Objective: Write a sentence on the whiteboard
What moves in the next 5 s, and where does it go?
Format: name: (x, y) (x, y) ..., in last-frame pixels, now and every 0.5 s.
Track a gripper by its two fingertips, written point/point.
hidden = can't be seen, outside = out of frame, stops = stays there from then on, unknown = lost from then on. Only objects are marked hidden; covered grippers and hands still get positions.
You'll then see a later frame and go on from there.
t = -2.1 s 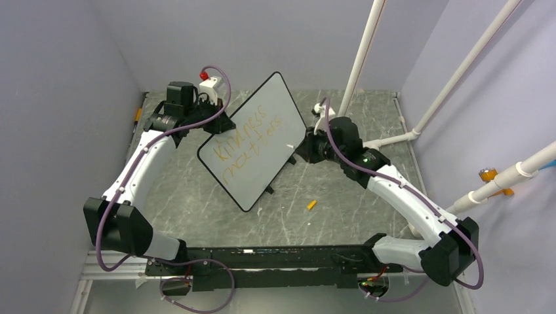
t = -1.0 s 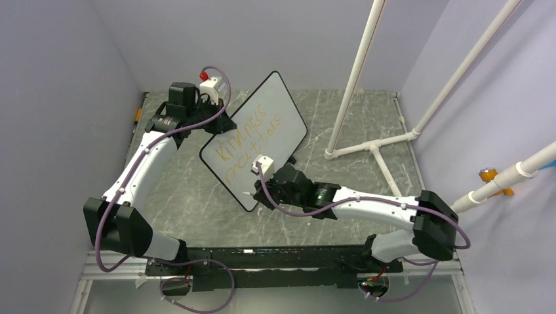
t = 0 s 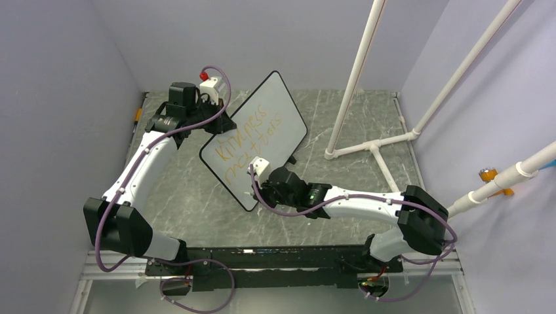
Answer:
white marker pen: (257, 194) (258, 197) (254, 190) (254, 189) (259, 193) (259, 191) (256, 185) (262, 189) (266, 185) (270, 177) (265, 176)
robot's right gripper: (254, 196)/(255, 194) (255, 198)/(257, 196) (252, 191)/(253, 189) (251, 190)/(253, 188) (257, 195)/(259, 194) (258, 195)/(259, 193) (254, 187)/(256, 185) (263, 193)/(265, 191) (264, 188)/(266, 186) (267, 178)/(269, 176) (262, 177)/(263, 175)

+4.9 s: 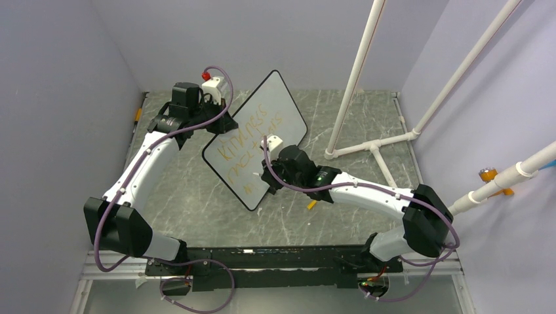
white marker pen: (265, 176) (263, 177) (270, 186) (273, 173) (274, 172) (279, 176) (286, 163) (282, 163) stops
robot's right gripper: (262, 177)/(264, 175) (261, 177)/(262, 176) (268, 188)/(270, 187) (269, 173)/(271, 171) (268, 171)/(270, 169) (275, 180)/(277, 179) (282, 163)/(284, 162) (279, 163)/(281, 162) stops

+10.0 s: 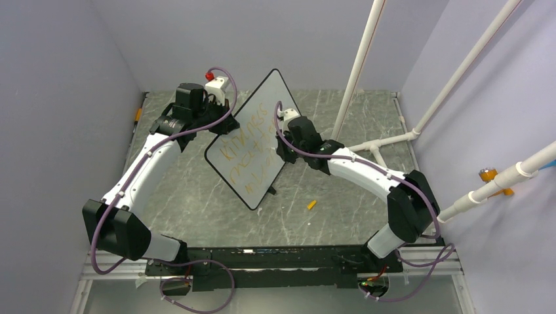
white marker pen: (281, 152) (283, 151) (287, 156) (289, 157) (291, 158) (295, 158) (297, 160) stops
robot's left gripper: (236, 125)/(237, 125) (236, 125)/(236, 125) (236, 125)/(237, 125) (237, 125)/(237, 125) (238, 125)/(239, 125) (241, 125)/(242, 125) (238, 130)/(238, 130) (231, 140)/(232, 140) (230, 141)/(230, 141) (232, 142)/(232, 142) (237, 144)/(237, 144)
robot's right gripper: (277, 152)/(279, 151) (279, 151)/(281, 150) (282, 158)/(284, 157) (283, 158)/(285, 157) (288, 156)/(290, 155) (294, 158)/(296, 157) (295, 160)/(298, 159) stops

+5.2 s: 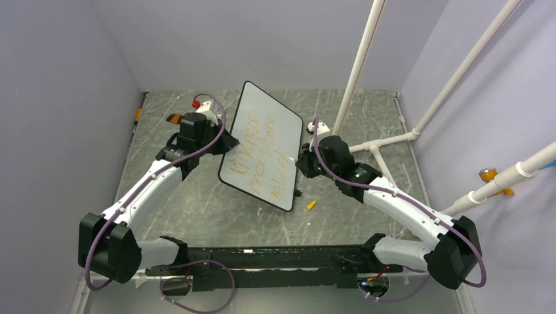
white marker pen: (300, 162) (300, 162) (300, 162) (301, 163) (301, 163) (301, 162) (306, 153) (328, 135) (346, 122) stops
robot's left gripper: (236, 145)/(237, 145) (231, 150)/(236, 150) (227, 154)/(235, 153) (216, 160)/(230, 161) (219, 158)/(233, 160) (221, 153)/(236, 156) (221, 140)/(237, 147) (278, 169)/(288, 183) (311, 194)/(317, 204) (315, 198)/(320, 206) (312, 201)/(317, 209)
robot's right gripper: (297, 163)/(299, 162) (297, 163)/(299, 163) (297, 164)/(299, 163) (298, 163)/(300, 163) (298, 163)/(300, 163) (298, 163)/(300, 162) (301, 154)/(303, 154) (326, 134)/(329, 134) (345, 122)/(348, 122) stops

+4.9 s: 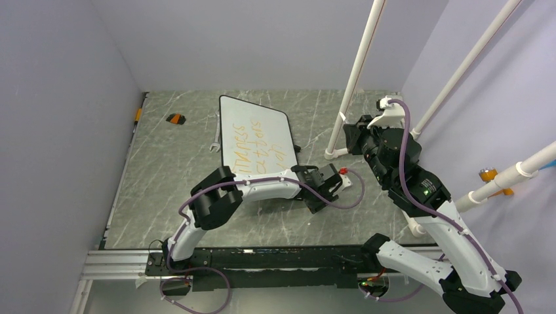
white marker pen: (347, 124) (346, 124) (345, 124) (346, 123) (344, 122) (328, 129) (309, 140) (294, 151) (287, 158) (286, 162) (283, 165)
orange marker cap: hidden hidden hidden hidden hidden hidden (256, 149) (259, 159) (262, 165) stops
robot's left gripper: (312, 201)/(317, 209) (311, 202)/(316, 210) (312, 206)/(312, 206) (315, 209)/(315, 209) (308, 191)/(308, 191) (273, 169)/(273, 169) (256, 152)/(256, 152) (258, 160)/(258, 160) (261, 166)/(261, 166) stops
robot's right gripper: (347, 125)/(350, 125) (346, 125)/(348, 125) (345, 125)/(347, 125) (345, 125)/(348, 125) (346, 122)/(349, 122) (332, 128)/(335, 127) (311, 142)/(313, 141) (297, 154)/(299, 152) (291, 161)/(292, 159) (288, 164)/(289, 162) (287, 167)/(288, 165)

